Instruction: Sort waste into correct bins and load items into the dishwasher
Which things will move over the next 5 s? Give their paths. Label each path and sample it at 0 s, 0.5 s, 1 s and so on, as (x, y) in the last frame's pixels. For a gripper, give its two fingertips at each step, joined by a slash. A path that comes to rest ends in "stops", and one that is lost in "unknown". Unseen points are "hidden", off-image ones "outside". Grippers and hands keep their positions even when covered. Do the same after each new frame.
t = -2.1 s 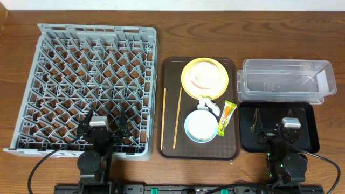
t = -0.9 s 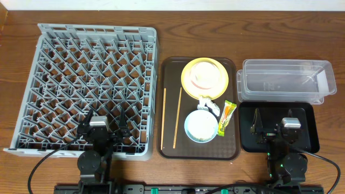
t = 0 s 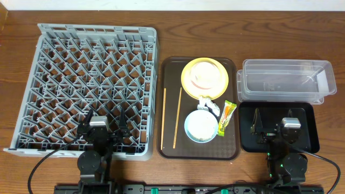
robot's left gripper: (92, 110)/(121, 109) (92, 110)/(121, 109) (92, 110)/(121, 109) (92, 110)/(121, 109) (101, 111)/(130, 114) (96, 94)/(128, 94) (121, 86)/(139, 81) (158, 112)/(166, 112) (188, 134)/(189, 135) (189, 127)/(194, 129) (175, 115)/(180, 116)

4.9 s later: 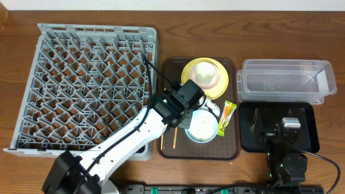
robot's left gripper: (174, 115)/(179, 116) (172, 121)/(176, 122) (179, 124)/(181, 125) (182, 127)/(185, 127) (172, 117)/(180, 119) (169, 110)/(182, 113) (171, 109)/(182, 112) (171, 109)/(180, 111) (174, 110)/(178, 111) (175, 112)/(178, 113) (175, 114)/(177, 114)

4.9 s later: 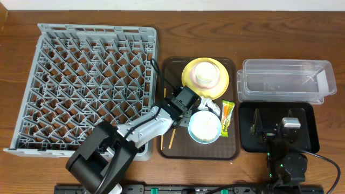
wooden chopstick: (177, 119) (169, 102) (152, 105) (144, 110) (142, 113) stops
robot's left gripper: (177, 113)/(178, 114) (167, 96)/(168, 96) (146, 97)/(147, 97) (144, 102)/(145, 102) (136, 95)/(144, 97) (158, 102)/(163, 104) (170, 115)/(171, 115) (172, 120)/(173, 121) (166, 126)/(167, 126) stops

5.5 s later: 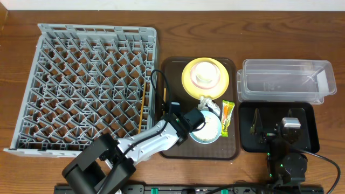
wooden chopstick: (163, 119) (163, 119) (167, 119) (170, 119) (169, 119) (170, 119) (172, 119) (173, 118) (174, 118) (175, 118) (178, 117)
robot's left gripper: (162, 128)/(163, 128) (160, 128)/(165, 128) (167, 129)/(172, 130) (169, 125)/(173, 125) (165, 118)/(171, 119) (168, 119)/(173, 119) (170, 120)/(175, 120) (170, 114)/(175, 114) (169, 112)/(175, 112) (172, 112)/(176, 111) (175, 114)/(179, 114)

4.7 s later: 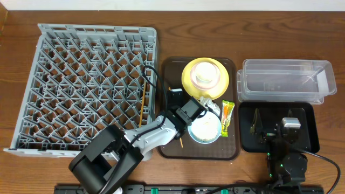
wooden chopstick: (176, 117) (179, 117) (179, 117) (177, 117) (175, 114) (161, 100) (135, 96) (140, 98) (141, 101) (142, 104) (143, 106)
robot's left gripper: (173, 112)/(177, 112) (175, 119)/(180, 119) (174, 118)/(181, 118) (173, 114)/(179, 114) (175, 114)/(176, 114) (154, 98)/(155, 98) (130, 92)/(132, 92) (139, 95)/(140, 95) (136, 95)/(141, 96) (129, 89)/(142, 90) (103, 103)/(125, 97)

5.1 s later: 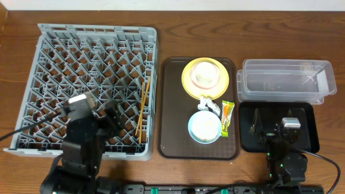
robot's left gripper: (91, 108)/(114, 101) (83, 120)/(110, 109) stops
robot's right gripper: (258, 109)/(287, 111) (257, 109)/(287, 111) (249, 115)/(277, 112) (237, 106)/(261, 104) (213, 130)/(221, 128) (189, 139)/(197, 132) (193, 141)/(196, 138) (193, 144)/(197, 140) (194, 141)/(194, 141) (193, 141)/(193, 141) (188, 128)/(188, 128)

